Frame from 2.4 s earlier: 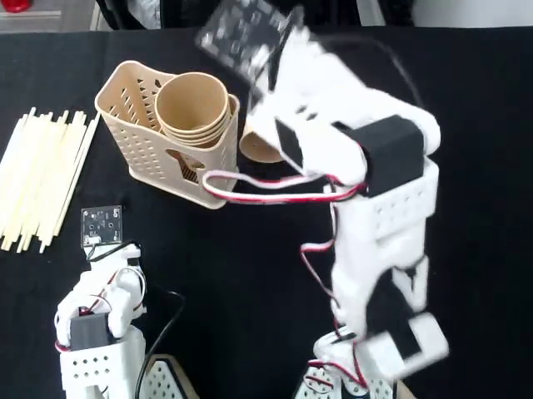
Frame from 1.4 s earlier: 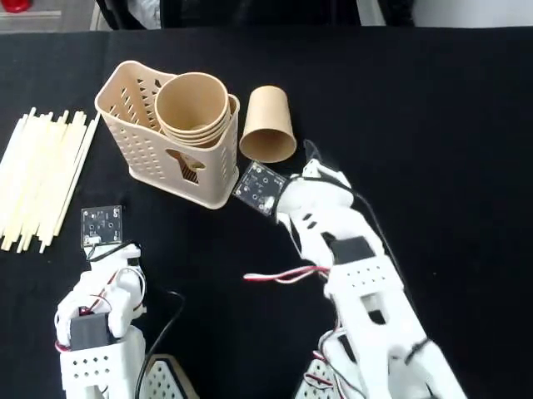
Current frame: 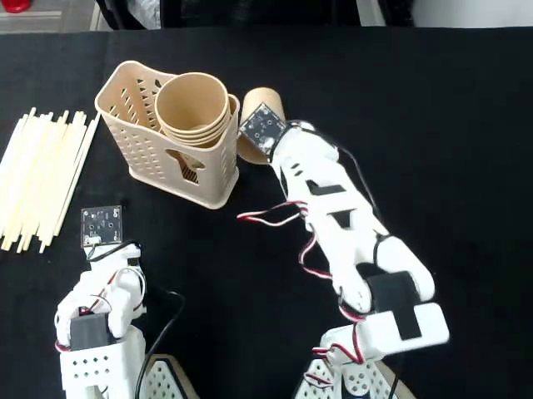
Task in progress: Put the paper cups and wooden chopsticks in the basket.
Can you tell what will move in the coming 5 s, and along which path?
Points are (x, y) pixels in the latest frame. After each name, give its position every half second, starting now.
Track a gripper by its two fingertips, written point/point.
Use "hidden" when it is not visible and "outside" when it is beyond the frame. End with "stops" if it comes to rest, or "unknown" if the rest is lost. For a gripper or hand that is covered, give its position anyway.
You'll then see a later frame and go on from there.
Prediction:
brown paper cup: (261, 127) (257, 116) (253, 105) (229, 99) (187, 105) (176, 109) (187, 101) (194, 100) (193, 106) stops
right gripper: (273, 144)/(283, 136) (278, 119)/(288, 111) (282, 95)/(292, 87) (261, 78)/(271, 70) (214, 80)/(224, 71) (200, 86)/(210, 77) (207, 83)/(218, 75) (189, 76)/(206, 70) (159, 55)/(192, 58) (191, 61)/(228, 62) (228, 105)/(257, 94)

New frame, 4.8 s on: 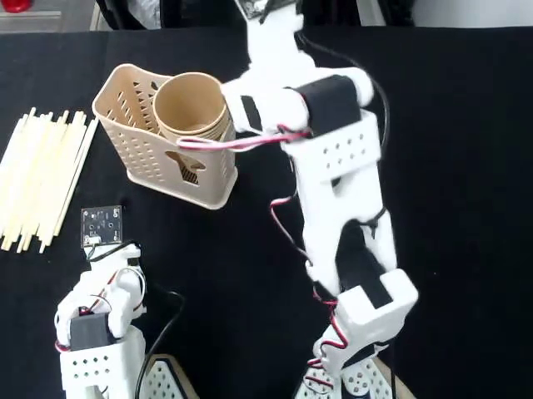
brown paper cup: (191, 106) (191, 106) (191, 106) (203, 109) (215, 111) (227, 113) stops
beige plastic basket: (168, 138) (168, 138) (168, 138) (178, 141) (187, 145) (197, 148) stops
stack of paper cups: (192, 116) (192, 116) (192, 116) (203, 119) (215, 121) (227, 123) stops
left gripper: (119, 237)/(124, 237) (119, 237)/(124, 237) (119, 237)/(124, 237) (119, 237)/(124, 237) (119, 237)/(124, 237) (119, 237)/(124, 237) (119, 237)/(124, 237) (119, 237)/(124, 237) (119, 237)/(124, 237) (119, 237)/(124, 237) (98, 244)/(104, 244)
right gripper: (231, 100)/(258, 87) (223, 112)/(254, 104) (212, 112)/(232, 106) (220, 114)/(243, 108) (229, 115)/(254, 109) (237, 116)/(265, 110) (230, 116)/(270, 112) (272, 161)/(297, 166) (317, 200)/(328, 199) (324, 202)/(331, 200) (313, 214)/(321, 212)

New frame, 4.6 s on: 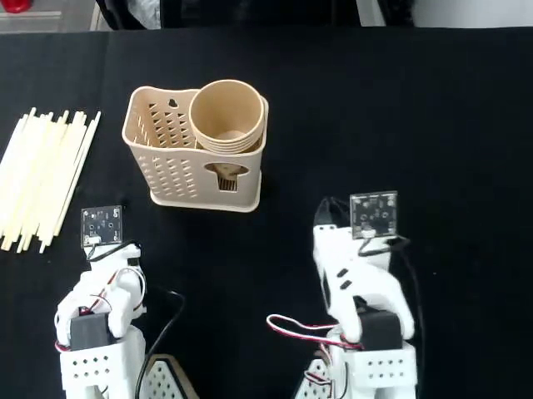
wooden chopstick: (57, 177) (57, 177) (57, 177) (57, 177) (57, 177) (56, 177) (52, 175) (41, 165) (27, 150) (10, 108) (37, 99)
wooden chopstick: (61, 175) (61, 175) (61, 175) (61, 175) (61, 175) (59, 174) (54, 173) (43, 164) (29, 150) (12, 108) (39, 99)
wooden chopstick: (65, 176) (65, 176) (65, 176) (65, 176) (65, 176) (62, 175) (57, 174) (47, 165) (35, 151) (102, 165) (103, 167)
wooden chopstick: (63, 189) (63, 189) (63, 189) (63, 189) (63, 189) (60, 188) (55, 186) (46, 177) (35, 165) (106, 204) (106, 205)
wooden chopstick: (47, 186) (47, 186) (47, 186) (47, 186) (47, 186) (47, 186) (46, 185) (40, 177) (30, 165) (21, 166) (35, 193)
wooden chopstick: (44, 177) (44, 177) (44, 177) (44, 177) (44, 177) (44, 177) (44, 177) (36, 169) (23, 155) (51, 145) (52, 145)
left gripper: (119, 237)/(124, 237) (93, 245)/(99, 245) (29, 218)/(37, 216) (25, 181)/(50, 176) (32, 167)/(65, 162) (42, 167)/(71, 163) (47, 166)/(64, 164) (38, 153)/(49, 152) (22, 133)/(32, 131) (0, 96)/(8, 91) (12, 61)/(20, 57)
right gripper: (323, 200)/(331, 199) (311, 218)/(318, 215) stops

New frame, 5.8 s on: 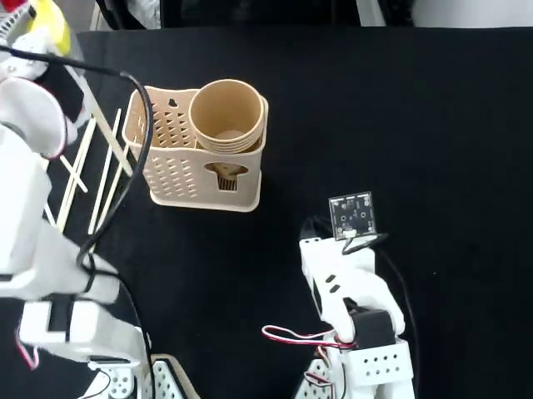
wooden chopstick: (81, 86) (78, 121) (93, 90) (141, 79) (150, 117) (152, 136) stops
wooden chopstick: (83, 86) (81, 121) (96, 90) (144, 79) (163, 115) (193, 126) stops
wooden chopstick: (58, 236) (58, 236) hidden hidden hidden hidden (58, 236) (58, 236) (60, 237) (61, 236) (43, 225)
left gripper: (30, 7)/(40, 3) (52, 67)/(63, 65) (56, 47)/(70, 42) (112, 28)/(126, 25) (107, 62)/(132, 55) (60, 92)/(97, 80) (29, 157)/(59, 148) (21, 189)/(46, 181) (32, 195)/(50, 189) (39, 192)/(47, 189) (29, 180)/(37, 176)

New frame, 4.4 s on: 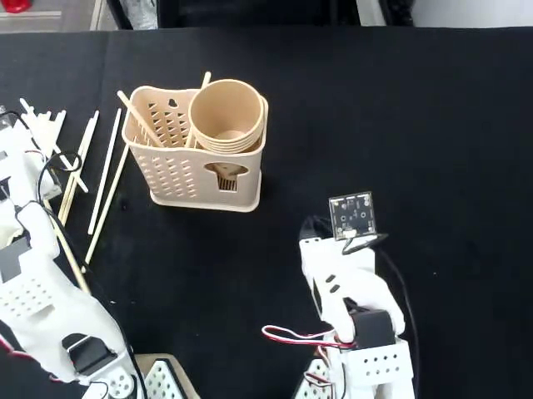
wooden chopstick: (63, 238) (53, 230) (3, 204) (61, 140) (120, 75) (149, 105) (158, 126) stops
wooden chopstick: (54, 145) (54, 145) (54, 145) (54, 145) (54, 145) (54, 145) (54, 145) (53, 146) (51, 147) (37, 141) (17, 129)
left gripper: (42, 195)/(49, 192) (29, 180)/(37, 176) outside outside (107, 32)/(116, 28) (59, 65)/(87, 55) (28, 118)/(62, 107) (32, 146)/(56, 139) (46, 152)/(60, 148) (37, 147)/(45, 143) (18, 136)/(27, 133)

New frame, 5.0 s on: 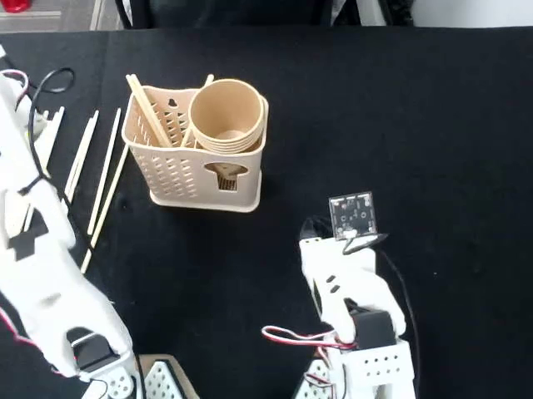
wooden chopstick: (17, 129) (26, 117) (72, 95) (147, 79) (129, 241) hidden (67, 349) (67, 349) (67, 349) (65, 350) (62, 352)
left gripper: (18, 136)/(27, 133) (19, 110)/(27, 106) (63, 84)/(74, 80) (144, 77)/(154, 75) (117, 96)/(152, 83) (58, 110)/(91, 92) (39, 169)/(69, 161) (23, 166)/(49, 159) (24, 203)/(47, 197) (35, 253)/(53, 248) (46, 286)/(58, 281)

